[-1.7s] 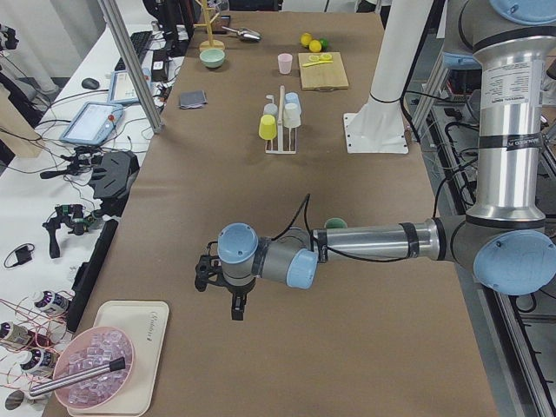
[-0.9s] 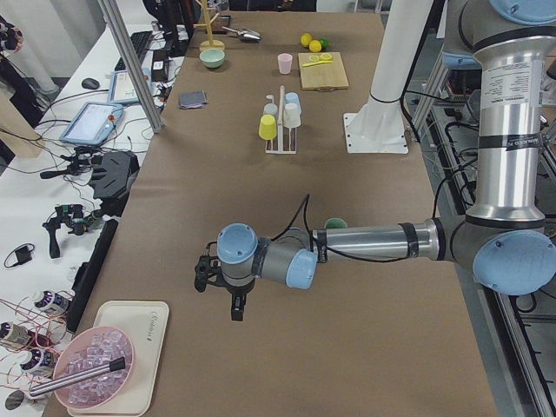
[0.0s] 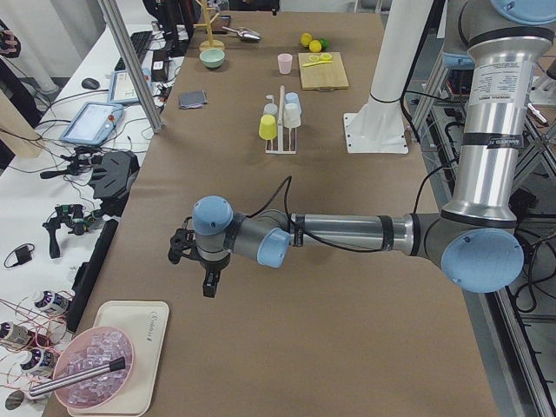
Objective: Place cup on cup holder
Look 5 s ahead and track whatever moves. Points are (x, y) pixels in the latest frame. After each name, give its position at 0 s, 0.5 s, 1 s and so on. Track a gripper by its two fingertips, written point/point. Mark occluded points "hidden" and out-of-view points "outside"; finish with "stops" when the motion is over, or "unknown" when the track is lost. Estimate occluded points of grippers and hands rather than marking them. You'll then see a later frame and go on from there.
robot's left gripper: (213, 292)/(220, 263) (191, 257)/(198, 232) (180, 236)/(185, 213) (188, 228)/(191, 207) (210, 231)/(212, 211) (234, 232)/(234, 215) (261, 232)/(260, 216) (279, 230)/(280, 213) (290, 223)/(294, 206) (303, 231)/(307, 214) (313, 236)/(317, 219)
robot's right gripper: (274, 15)/(277, 9) (260, 25)/(263, 18) (256, 38)/(258, 31) (258, 45)/(260, 37) (259, 49)/(260, 40) (265, 53)/(266, 44) (268, 57)/(269, 47) (272, 64)/(273, 55) (274, 65)/(275, 56) stops

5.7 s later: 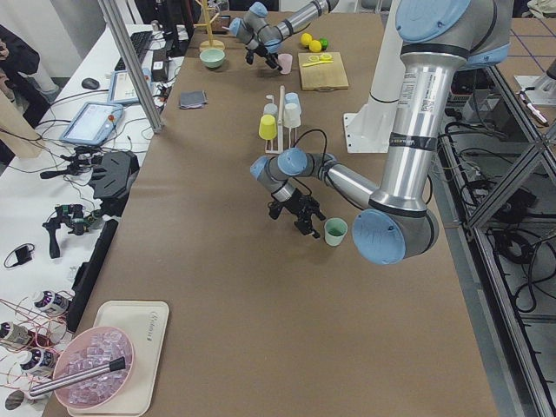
green cup: (335, 231) (335, 231) (335, 231) (335, 231) (335, 231) (336, 232) (337, 232) (333, 232) (324, 231) (312, 228) (282, 215)
pink cup: (285, 63) (285, 63) (285, 63) (284, 63) (281, 60) (271, 49) (262, 38) (257, 33) (257, 35) stops
robot's left gripper: (319, 237)/(324, 221) (321, 236)/(327, 220) (325, 242)/(331, 225) (329, 246)/(335, 229) (331, 247)/(337, 230) (334, 246)/(340, 230) (336, 245)/(341, 233) (336, 245)/(340, 233) (329, 246)/(333, 233) (311, 243)/(314, 229) (279, 232)/(282, 217)
robot's right gripper: (282, 69)/(281, 60) (284, 71)/(284, 62) (286, 70)/(286, 62) (287, 69)/(287, 62) (283, 66)/(283, 60) (272, 56)/(272, 50) (259, 42)/(260, 38) (257, 39)/(257, 37) (256, 41)/(254, 42) (259, 38)/(255, 43) (260, 33)/(254, 42)

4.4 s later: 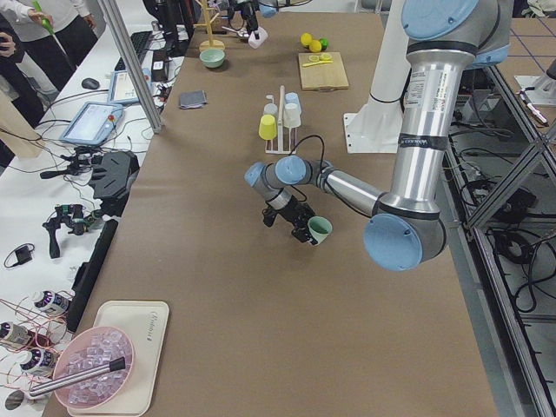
green cup: (317, 230) (287, 218) (257, 205) (230, 188) (202, 164) (190, 136) (197, 108) (203, 80) (224, 82) (246, 87) (268, 92)
pink cup: (258, 37) (259, 38) (260, 38) (256, 37) (254, 39) (255, 45) (258, 54) (261, 62) (263, 68) (265, 74) (267, 80)
robot's left gripper: (315, 244)/(318, 230) (285, 234)/(288, 220) (253, 220)/(256, 206) (225, 205)/(227, 190) (193, 177)/(196, 161) (170, 143)/(175, 125) (173, 107)/(180, 88) (193, 87)/(202, 70) (217, 90)/(225, 74) (241, 96)/(248, 80) (262, 100)/(268, 84)
robot's right gripper: (258, 39)/(255, 43) (260, 33)/(255, 42) (263, 32)/(254, 43) (262, 31)/(251, 41) (259, 30)/(247, 39) (261, 41)/(248, 49) (267, 49)/(253, 57) (270, 56)/(256, 63) (270, 63)/(256, 69) (272, 70)/(258, 76) (274, 76)/(261, 81)

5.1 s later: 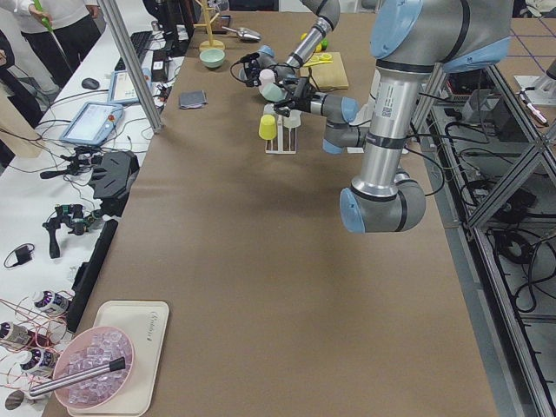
green cup: (273, 93) (282, 98) (283, 101) (283, 103) (283, 105) (282, 107) (282, 108) (282, 110) (286, 117) (289, 125) (292, 130)
pink cup: (268, 82) (270, 85) (272, 87) (271, 92) (271, 98) (270, 104) stops
robot's left gripper: (266, 101)/(272, 86) (276, 106)/(281, 91) (276, 109)/(281, 94) (275, 111)/(280, 96) (274, 112)/(280, 97) (274, 114)/(279, 99) (274, 115)/(279, 100) (274, 116)/(278, 101) (275, 120)/(280, 101) (270, 118)/(276, 98) (245, 109)/(253, 90)
robot's right gripper: (275, 76)/(261, 82) (278, 80)/(264, 85) (280, 82)/(266, 87) (280, 82)/(267, 88) (278, 77)/(260, 85) (270, 63)/(252, 70) (271, 46)/(254, 57) (279, 32)/(264, 46) (278, 34)/(266, 49) (273, 38)/(265, 52) (269, 35)/(266, 51)

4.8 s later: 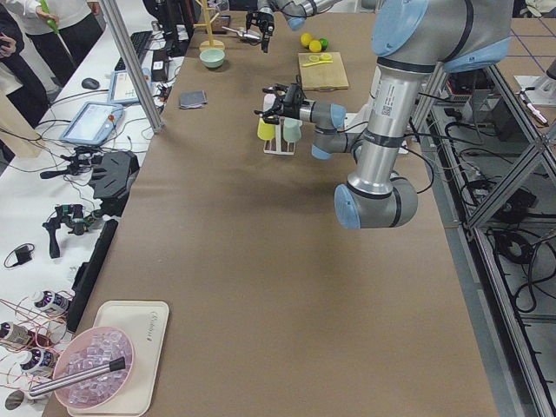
robot's left gripper: (254, 111)/(262, 92) (226, 116)/(236, 97) (209, 147)/(220, 129) (201, 173)/(212, 156) (196, 201)/(205, 183) (197, 231)/(206, 211) (198, 259)/(209, 237) (201, 282)/(213, 258) (204, 304)/(215, 277) (214, 318)/(221, 290) (228, 324)/(232, 294)
robot's right gripper: (270, 36)/(265, 51) (266, 34)/(267, 50) (263, 30)/(269, 43) (270, 33)/(275, 41) (274, 36)/(278, 41) (277, 37)/(282, 40) (285, 36)/(286, 34) (287, 32)/(288, 27) (288, 27)/(286, 18) (282, 28)/(278, 19) (282, 28)/(278, 21)

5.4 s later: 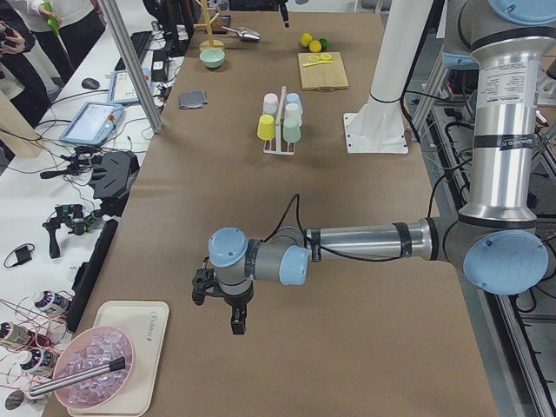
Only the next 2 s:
robot's left gripper: (241, 329)/(244, 299) (253, 333)/(255, 302) (255, 334)/(257, 303) (257, 322)/(260, 292) (253, 306)/(258, 276)
robot's right gripper: (287, 27)/(284, 21) (291, 26)/(290, 20) (295, 24)/(295, 18) (290, 20)/(290, 12) (286, 17)/(287, 9)

